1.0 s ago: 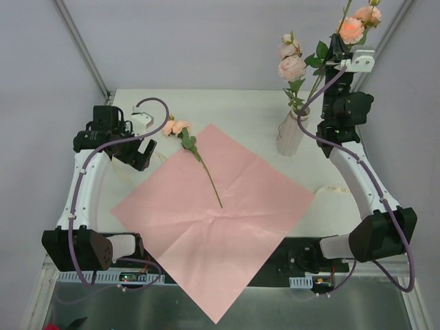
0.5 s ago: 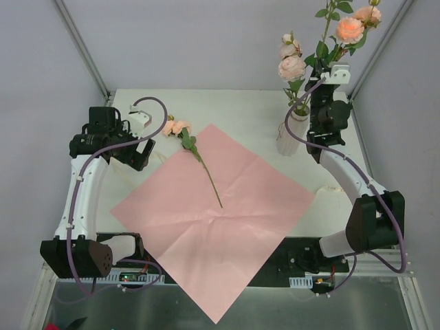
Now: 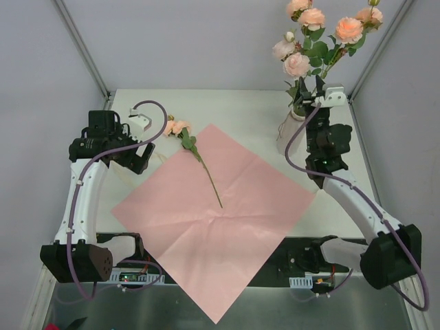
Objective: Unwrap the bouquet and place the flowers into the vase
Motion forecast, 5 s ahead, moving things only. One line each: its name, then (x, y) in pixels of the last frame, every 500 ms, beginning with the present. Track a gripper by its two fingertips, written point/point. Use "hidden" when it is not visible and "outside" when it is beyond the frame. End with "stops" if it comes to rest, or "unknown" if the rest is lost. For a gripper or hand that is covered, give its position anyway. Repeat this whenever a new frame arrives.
short peach rose stem: (192, 151) (192, 151) (192, 151) (192, 151) (191, 152) (188, 145) (276, 55) (318, 33) (328, 37) (317, 49) (308, 68)
robot's right gripper: (301, 76)/(315, 75) (207, 102)/(220, 93) (194, 155)/(203, 147) (198, 165)/(206, 159) (202, 166)/(204, 164) (201, 156)/(201, 155) (270, 52)/(271, 52) (317, 56)/(318, 56) (326, 50)/(326, 50) (313, 76)/(320, 75) (316, 91)/(343, 91)

